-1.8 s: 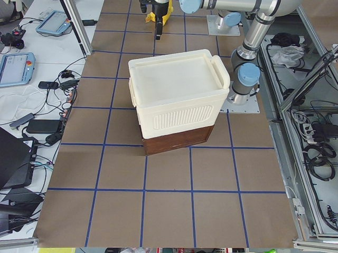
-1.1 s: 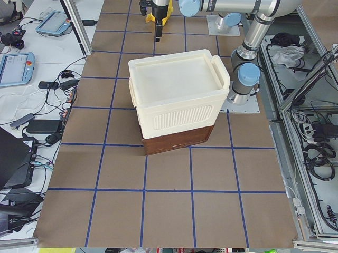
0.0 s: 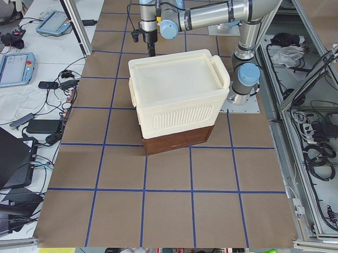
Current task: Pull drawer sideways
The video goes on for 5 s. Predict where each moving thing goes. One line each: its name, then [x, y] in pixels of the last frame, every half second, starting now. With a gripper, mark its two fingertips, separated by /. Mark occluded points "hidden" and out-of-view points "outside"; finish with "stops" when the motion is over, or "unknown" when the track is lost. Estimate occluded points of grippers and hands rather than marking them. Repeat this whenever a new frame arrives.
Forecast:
black gripper: [153, 62]/[153, 57] [155, 72]/[154, 68] [157, 80]/[156, 75] [159, 86]/[157, 81] [158, 89]/[157, 85] [158, 92]/[156, 88] [158, 93]/[156, 89] stops

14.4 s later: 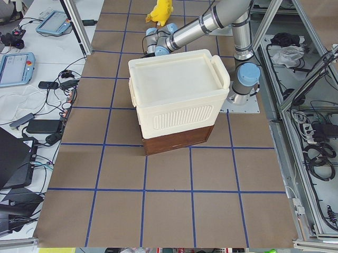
black gripper: [156, 86]/[155, 84] [156, 86]/[155, 85] [156, 86]/[155, 85] [155, 86]/[155, 84] [155, 86]/[155, 84] [156, 86]/[154, 83] [156, 86]/[154, 82] [155, 85]/[154, 80] [156, 82]/[154, 78] [157, 80]/[155, 75] [154, 69]/[153, 65]

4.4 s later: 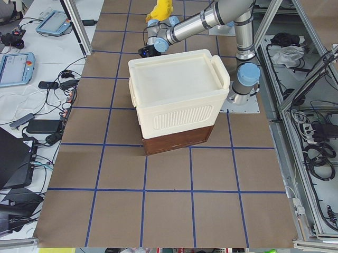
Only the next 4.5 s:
black gripper: [157, 81]/[155, 77] [155, 71]/[153, 66] [153, 60]/[151, 56] [151, 49]/[150, 45] [155, 45]/[154, 41] [159, 41]/[159, 37] [155, 42]/[155, 38] stops

